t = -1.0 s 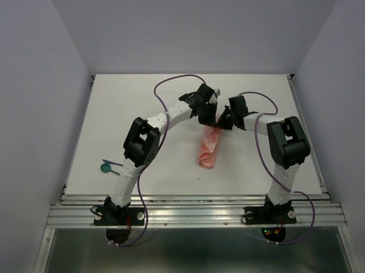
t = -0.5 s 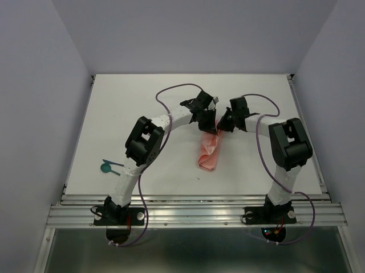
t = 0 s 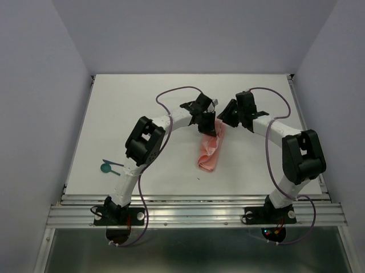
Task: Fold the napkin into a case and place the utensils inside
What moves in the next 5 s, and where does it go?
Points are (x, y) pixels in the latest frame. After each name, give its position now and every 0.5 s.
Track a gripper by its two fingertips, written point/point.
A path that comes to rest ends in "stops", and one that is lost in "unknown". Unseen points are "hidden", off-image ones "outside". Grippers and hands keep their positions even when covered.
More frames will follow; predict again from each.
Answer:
robot's left gripper: (216, 136)/(216, 136) (216, 137)/(216, 137) (216, 138)/(216, 138) (216, 138)/(216, 138) (217, 139)/(217, 139) (209, 129)/(219, 133) (206, 142)/(206, 142) (212, 157)/(212, 157) (209, 161)/(209, 161) (215, 159)/(215, 159) (213, 169)/(213, 169)
robot's right gripper: (219, 117)/(223, 120) (218, 124)/(228, 131) (218, 129)/(223, 132) (218, 129)/(221, 132) (219, 131)/(219, 131) stops

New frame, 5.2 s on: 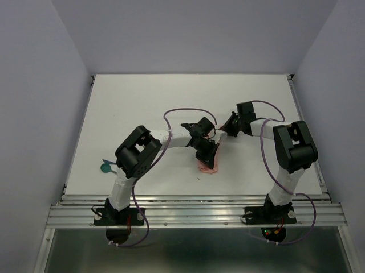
pink cloth napkin: (209, 149) (209, 153) (208, 157) (208, 159) (208, 159) (208, 159) (208, 159) (208, 159) (208, 161) (206, 162) (204, 164)
robot's left gripper: (213, 168)/(213, 168) (208, 142)/(208, 142) (200, 132)/(202, 132) (214, 129)/(217, 130) (226, 137)/(234, 141) (221, 142)/(226, 145) (221, 141)/(225, 144) (223, 143)/(224, 145) (223, 145)/(223, 145) (219, 145)/(219, 145) (220, 150)/(220, 150)
robot's right gripper: (219, 131)/(219, 131) (224, 138)/(224, 138) (223, 138)/(227, 144) (237, 133)/(243, 140) (247, 139)/(254, 146) (247, 141)/(254, 147) (247, 141)/(254, 147) (247, 142)/(254, 149) (247, 142)/(253, 148) (240, 145)/(247, 149) (227, 149)/(233, 151)

